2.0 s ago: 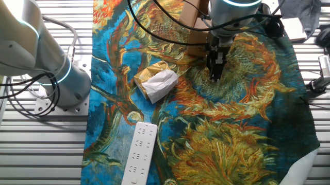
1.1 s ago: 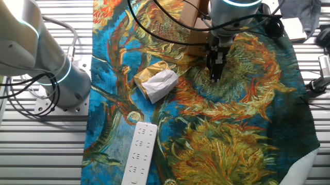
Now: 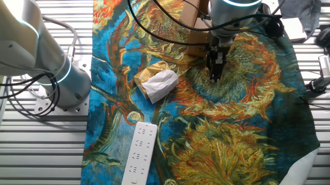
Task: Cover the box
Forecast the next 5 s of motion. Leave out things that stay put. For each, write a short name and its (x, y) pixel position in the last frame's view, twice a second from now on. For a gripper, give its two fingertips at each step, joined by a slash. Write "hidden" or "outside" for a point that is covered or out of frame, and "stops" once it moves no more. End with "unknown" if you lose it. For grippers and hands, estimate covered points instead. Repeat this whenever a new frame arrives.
gripper: (210, 52)/(212, 79) (210, 53)/(211, 79) (210, 61)/(211, 73) (210, 67)/(210, 67) (210, 67)/(210, 67) (210, 67)/(210, 67) (210, 67)/(210, 67) (210, 67)/(210, 67) (215, 68)/(215, 68) (225, 66)/(225, 66) (223, 54)/(223, 54)

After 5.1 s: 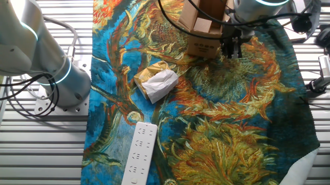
gripper: (222, 54)/(222, 54) (222, 53)/(222, 53) (221, 54)/(221, 54) (221, 55)/(221, 55) (221, 55)/(221, 55) (221, 55)/(221, 55) (216, 51)/(216, 51) (212, 47)/(212, 47) (215, 34)/(215, 34) (217, 27)/(217, 27) (216, 28)/(216, 28)

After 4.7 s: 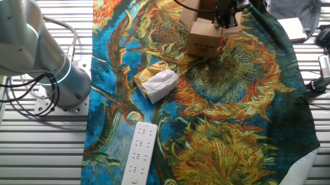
brown cardboard box: (208, 27) (208, 27) (208, 27) (209, 27) (211, 28) (214, 29) (218, 30) stops
gripper: (217, 26)/(217, 26) (215, 30)/(215, 30) (215, 31)/(215, 31) (215, 31)/(215, 31) (218, 34)/(218, 34) (224, 37)/(224, 37) (228, 39)/(228, 39) (229, 40)/(229, 40) (226, 33)/(226, 33) (225, 24)/(225, 24) (225, 13)/(225, 13)

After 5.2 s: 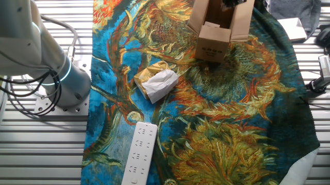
gripper: (224, 10)/(224, 10) (222, 4)/(222, 4) (222, 4)/(222, 4) (221, 4)/(221, 4) (221, 4)/(221, 4) (221, 4)/(221, 4) (221, 3)/(221, 3) outside outside stops

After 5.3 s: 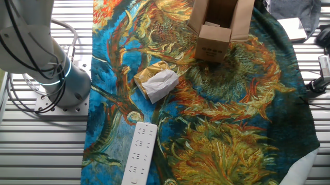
gripper: outside outside outside outside outside (219, 5)/(219, 5) (219, 10)/(219, 10) (219, 10)/(219, 10) (212, 10)/(212, 10) (207, 10)/(207, 10) (201, 10)/(201, 10)

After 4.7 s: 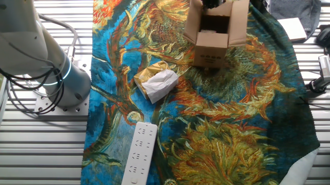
gripper: (205, 10)/(205, 10) (200, 10)/(200, 10) (206, 8)/(206, 8) outside outside stops

